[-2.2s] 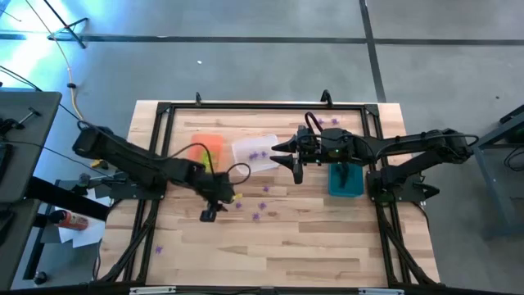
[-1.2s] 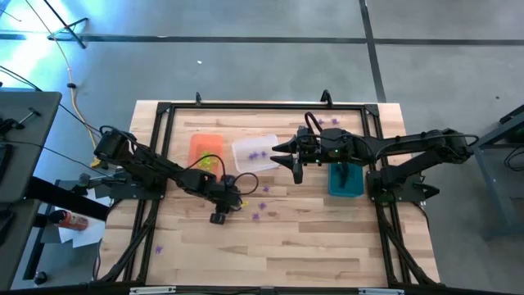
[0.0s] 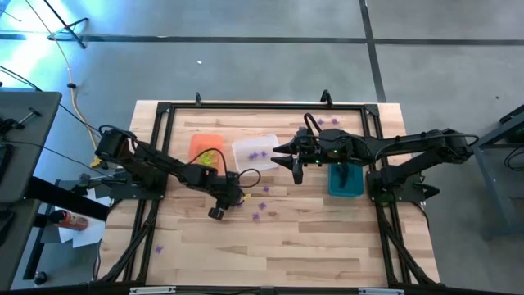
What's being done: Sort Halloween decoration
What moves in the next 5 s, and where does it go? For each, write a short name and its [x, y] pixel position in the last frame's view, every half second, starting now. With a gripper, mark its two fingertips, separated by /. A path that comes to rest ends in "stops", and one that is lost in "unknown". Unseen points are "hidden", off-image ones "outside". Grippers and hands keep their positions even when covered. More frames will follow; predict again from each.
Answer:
purple toy spider: [238, 205] [238, 205] [236, 194] [237, 160] hidden hidden hidden hidden [254, 155] stops
robot's left gripper: [237, 200]/[234, 206] [236, 204]/[235, 206] [232, 198]/[232, 198] [233, 152]/[233, 152] [241, 143]/[241, 143] [253, 147]/[253, 147] [249, 157]/[249, 157] [245, 152]/[248, 158] [210, 174]/[214, 182] [164, 229]/[168, 237] [161, 237]/[163, 245]
robot's right gripper: [271, 159]/[273, 151] [271, 158]/[273, 151] [271, 158]/[273, 150] [269, 154]/[270, 145] [269, 154]/[270, 145] [269, 152]/[270, 143] [269, 149]/[271, 139] [269, 149]/[271, 139] [269, 147]/[271, 138] [270, 138]/[272, 129] [270, 136]/[272, 127]

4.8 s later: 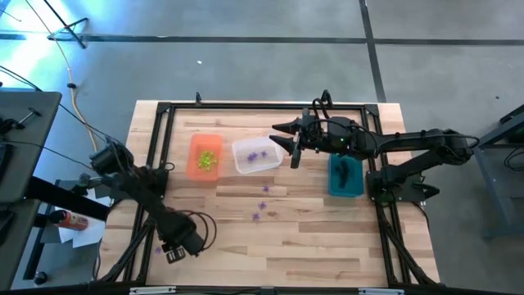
purple toy spider: [159, 249] [159, 249] [159, 249] [160, 248] hidden [234, 181] [251, 137] [255, 127] hidden hidden [256, 154]
robot's left gripper: [162, 237]/[164, 244] [162, 241]/[164, 249] [160, 243]/[162, 250] [161, 247]/[161, 251] [168, 248]/[168, 248] [230, 185]/[230, 185] [248, 139]/[248, 139] [256, 131]/[256, 131] [257, 153]/[257, 153] [253, 152]/[254, 154] [252, 121]/[256, 128]

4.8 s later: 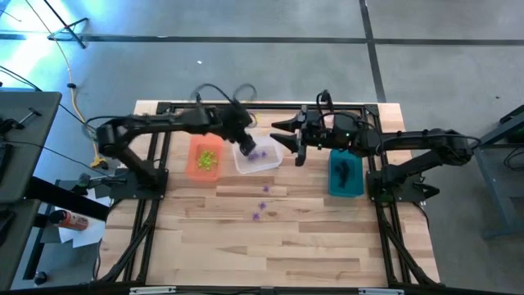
purple toy spider: [266, 188] [266, 188] [266, 188] [266, 188] [266, 188] [266, 188] hidden hidden [282, 175] stops
robot's left gripper: [249, 140]/[254, 146] [242, 117]/[243, 128] stops
robot's right gripper: [271, 134]/[272, 125] [271, 131]/[272, 121] [271, 151]/[271, 142] [271, 194]/[269, 185] [272, 193]/[270, 185] [270, 194]/[269, 186] [269, 189]/[269, 189] [282, 181]/[282, 181] [292, 177]/[293, 175] [285, 183]/[286, 176] [285, 180]/[285, 175]

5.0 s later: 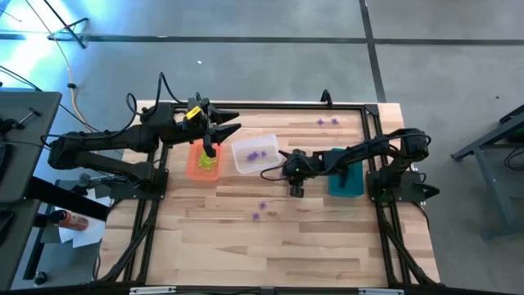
purple toy spider: [282, 175] hidden hidden [286, 172] [281, 167] [272, 158] [264, 149] hidden hidden [260, 154] [260, 154]
robot's left gripper: [239, 114]/[241, 124] [239, 116]/[241, 125] [240, 116]/[241, 125] [240, 116]/[241, 125] [239, 118]/[241, 128] [235, 124]/[236, 134] [233, 117]/[236, 126] [231, 112]/[233, 121] [229, 111]/[231, 120] [227, 112]/[228, 122] [232, 124]/[233, 134]
robot's right gripper: [285, 180]/[285, 175] [285, 180]/[285, 175] [283, 180]/[283, 176] [286, 179]/[286, 179] [292, 171]/[292, 171] [291, 157]/[291, 157] [275, 151]/[275, 151] [262, 147]/[262, 147] [262, 150]/[263, 149] [263, 150]/[266, 142] [279, 159]/[281, 150]

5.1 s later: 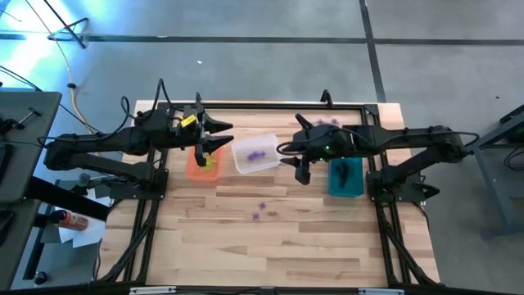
purple toy spider: [255, 216] [255, 216] [255, 216] [255, 216] [255, 216] [254, 210] [248, 178] [236, 137] [240, 135] [254, 140] hidden
robot's left gripper: [233, 126]/[233, 136] [245, 173]/[244, 184] [251, 207]/[246, 216] [254, 213]/[250, 218] [257, 215]/[255, 219] [251, 215]/[251, 215] [246, 181]/[246, 181] [233, 139]/[233, 139] [239, 137]/[239, 137] [251, 146]/[251, 146] [249, 157]/[249, 157]
robot's right gripper: [281, 160]/[282, 151] [298, 153]/[300, 145] [303, 151]/[306, 142] [304, 151]/[307, 143] [304, 150]/[307, 142] [304, 150]/[307, 142] [303, 149]/[306, 141] [286, 147]/[288, 137] stops

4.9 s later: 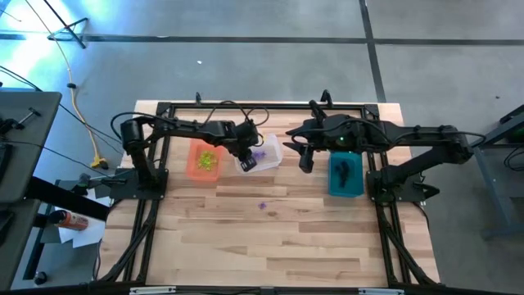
purple toy spider: [262, 206] [262, 206] [262, 206] [262, 206] [262, 206] [262, 206] hidden hidden hidden [299, 173] [287, 159]
robot's left gripper: [249, 157]/[249, 157] [248, 153]/[251, 158] [242, 129]/[244, 137] [225, 127]/[226, 136] stops
robot's right gripper: [284, 143]/[286, 134] [283, 145]/[285, 136] [291, 143]/[293, 134] [288, 155]/[289, 146] [269, 197]/[269, 190] [268, 211]/[267, 205] [266, 209]/[266, 204] [265, 207]/[265, 205] [279, 190]/[279, 190] [304, 180]/[304, 180] [287, 156]/[287, 156]

